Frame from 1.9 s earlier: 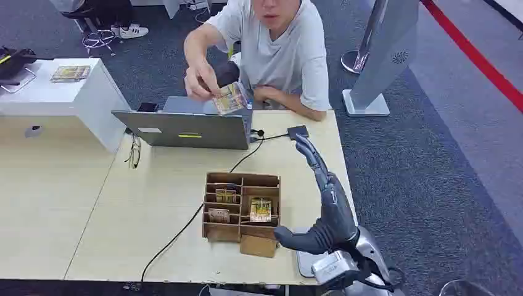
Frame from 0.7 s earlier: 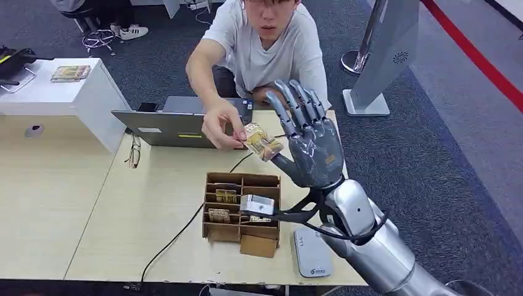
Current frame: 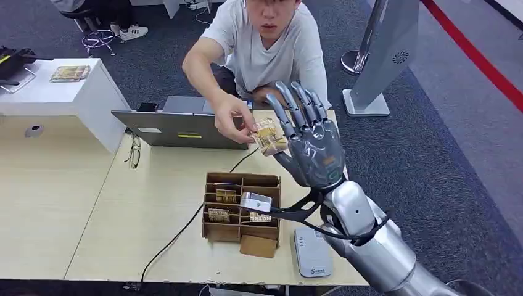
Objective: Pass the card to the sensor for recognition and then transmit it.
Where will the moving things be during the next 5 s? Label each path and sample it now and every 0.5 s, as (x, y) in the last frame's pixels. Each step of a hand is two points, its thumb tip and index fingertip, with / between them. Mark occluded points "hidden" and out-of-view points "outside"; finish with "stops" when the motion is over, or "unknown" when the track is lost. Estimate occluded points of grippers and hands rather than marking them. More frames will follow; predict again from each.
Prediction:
yellow printed card: (270, 137) (268, 135) (267, 134) (264, 151) (260, 180) (256, 209) (272, 217) (283, 224) (292, 230) (300, 234) (310, 238)
robot hand: (275, 155)/(269, 96) (274, 147)/(269, 110) (273, 140)/(268, 123) (271, 152)/(267, 142) (270, 175)/(266, 166) (269, 199)/(264, 189) (284, 209)/(280, 195) (292, 215)/(287, 203) (299, 221)/(294, 209) (306, 225)/(300, 213) (315, 229)/(309, 216)
human hand on the left: (255, 130)/(253, 141) (245, 105)/(240, 116) (235, 80)/(227, 92) (229, 75)/(220, 87) (226, 85)/(216, 96) (222, 94)/(213, 104) stops

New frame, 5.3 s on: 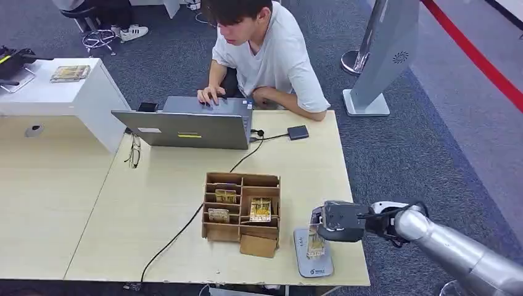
yellow printed card: (316, 240) (319, 238) (320, 239) (314, 242) (310, 243) (308, 241) (305, 239) (305, 239) (303, 241) (303, 245) (304, 253)
robot hand: (320, 231)/(314, 218) (322, 230)/(316, 218) (322, 231)/(317, 219) (316, 233)/(311, 222) (311, 233)/(306, 222) (309, 231)/(304, 221) (307, 230)/(302, 220) (306, 229)/(302, 219) (306, 231)/(301, 220) (307, 233)/(302, 223) (308, 239)/(303, 228)
human hand on the left: (225, 92)/(217, 104) (225, 92)/(217, 104) (225, 92)/(217, 103) (225, 93)/(216, 105) (223, 93)/(211, 105) (222, 93)/(210, 105) (222, 93)/(210, 105) (221, 94)/(209, 107) (221, 94)/(208, 108) (221, 94)/(208, 108) (220, 92)/(206, 104)

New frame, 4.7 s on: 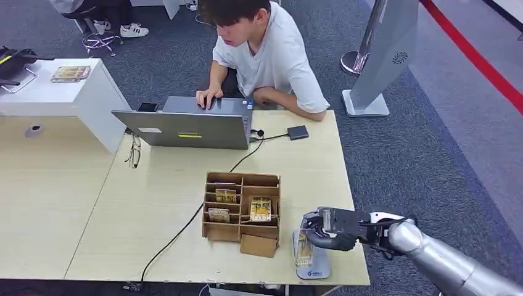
yellow printed card: (304, 247) (305, 259) (306, 271) (298, 274) (287, 207) (295, 173) (297, 150) (265, 125) (201, 65) (217, 73) (225, 79)
robot hand: (308, 234)/(303, 224) (308, 243)/(302, 231) (308, 252)/(301, 239) (302, 255)/(293, 244) (298, 202)/(294, 191) (307, 173)/(308, 163) (310, 154)/(313, 144) (302, 152)/(304, 135) (307, 152)/(311, 129) (285, 169)/(302, 126) (267, 182)/(287, 126)
human hand on the left: (221, 94)/(208, 108) (219, 90)/(204, 100) (216, 85)/(201, 92) (214, 76)/(202, 84) (226, 78)/(222, 104) (261, 116)/(265, 135) (278, 135)/(289, 149) (248, 107)/(255, 122) (196, 56)/(187, 68) (212, 72)/(208, 80) (220, 82)/(220, 87)
human hand on the right: (256, 92)/(255, 101) (257, 91)/(256, 100) (257, 90)/(257, 100) (257, 90)/(257, 100) (257, 90)/(256, 100) (257, 91)/(255, 100) (257, 92)/(255, 100) (259, 92)/(256, 100) (255, 91)/(254, 99) (246, 85)/(243, 94) (242, 82)/(237, 91)

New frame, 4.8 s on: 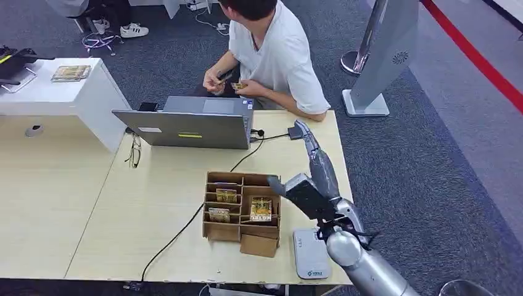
robot hand: (271, 180)/(297, 123) (261, 186)/(273, 131) (250, 191)/(250, 138) (244, 200)/(236, 148) (236, 208)/(224, 157) (230, 212)/(215, 162) (228, 213)/(210, 166) (229, 212)/(212, 165) (231, 204)/(220, 156) (234, 198)/(226, 150) (233, 201)/(222, 152)

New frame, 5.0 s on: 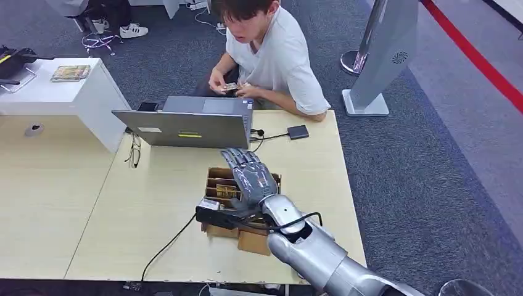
yellow printed card: (227, 186) (227, 186) (227, 186) (227, 186) (227, 186) (227, 186) (228, 185) (229, 185) (227, 182) (221, 173) (208, 157)
robot hand: (233, 201)/(222, 152) (230, 199)/(220, 160) (228, 197)/(219, 166) (228, 198)/(219, 165) (228, 197)/(219, 166) (229, 196)/(220, 172) (229, 192)/(223, 177) (229, 188)/(225, 180) (226, 184)/(222, 177) (223, 176)/(219, 169) (221, 160)/(216, 155)
human hand on the left: (224, 84)/(222, 90) (233, 88)/(228, 94) (237, 68)/(235, 74) (242, 44)/(245, 48) (243, 42)/(247, 41) (244, 43)/(249, 42) (241, 42)/(245, 39) (242, 42)/(247, 40) (242, 52)/(246, 54) (241, 66)/(242, 72) (242, 85)/(238, 92)

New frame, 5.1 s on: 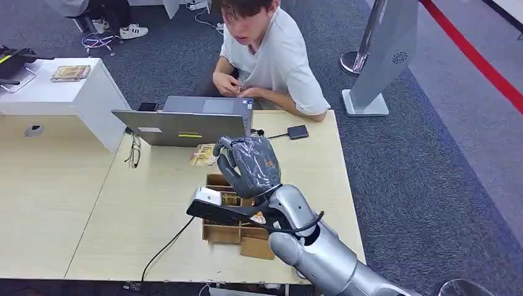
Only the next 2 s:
yellow printed card: (205, 155) (206, 150) (210, 147) (215, 135) (217, 126)
robot hand: (221, 158)/(215, 152) (225, 155)/(219, 150) (228, 152)/(222, 147) (231, 139)/(226, 132) (232, 131)/(227, 124)
human hand on the left: (241, 84)/(238, 91) (234, 70)/(230, 77) (219, 63)/(215, 73) (209, 93)/(207, 119) (215, 114)/(209, 134)

